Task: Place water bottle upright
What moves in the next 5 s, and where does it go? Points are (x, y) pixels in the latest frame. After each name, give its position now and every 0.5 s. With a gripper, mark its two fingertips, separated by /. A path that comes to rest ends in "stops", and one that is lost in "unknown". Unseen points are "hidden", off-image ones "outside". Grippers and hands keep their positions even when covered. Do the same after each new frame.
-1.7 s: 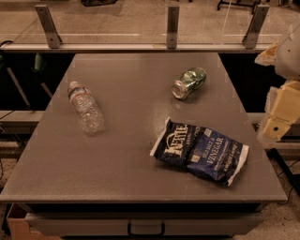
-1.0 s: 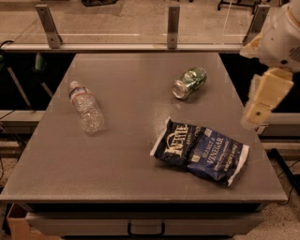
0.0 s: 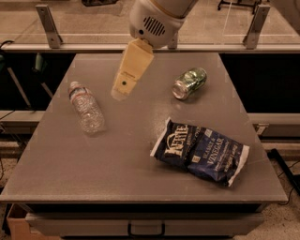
clear plastic water bottle: (86, 108) (86, 108) (86, 108) (86, 108) (86, 108) (86, 108) (86, 108) (86, 107) (87, 105) (84, 93) (79, 71)
robot gripper with yellow fingers: (118, 97)/(142, 35) (109, 96)/(134, 34) (79, 94)/(113, 39) (39, 91)/(86, 46) (19, 93)/(82, 56) (30, 102)/(94, 70) (42, 109)/(100, 82) (55, 111)/(99, 90) (70, 105)/(91, 92) (66, 91)/(86, 78) (57, 67)/(76, 54)

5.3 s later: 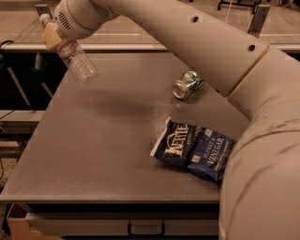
clear plastic water bottle: (70, 52) (63, 40) (59, 38) (59, 44) (60, 59) (66, 61) (67, 66) (68, 70) (70, 74) (70, 77) (70, 81)
robot gripper with yellow fingers: (48, 46)/(65, 34) (37, 30)/(56, 19) (33, 25)/(52, 15) (33, 32)/(53, 21) (37, 51)/(59, 37) (43, 53)/(66, 39) (45, 57)/(68, 44) (46, 61)/(70, 47) (48, 65)/(72, 51) (48, 69)/(72, 54) (48, 72)/(73, 58)

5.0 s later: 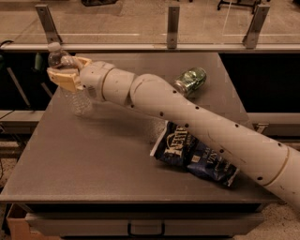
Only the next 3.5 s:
clear plastic water bottle: (70, 81) (67, 83) stops
robot gripper with yellow fingers: (48, 72)/(73, 58) (44, 81)/(72, 63) (38, 97)/(82, 61) (45, 107)/(100, 64) (63, 117)/(118, 71) (86, 113)/(141, 69) (94, 104)/(147, 58) (118, 85)/(169, 30)

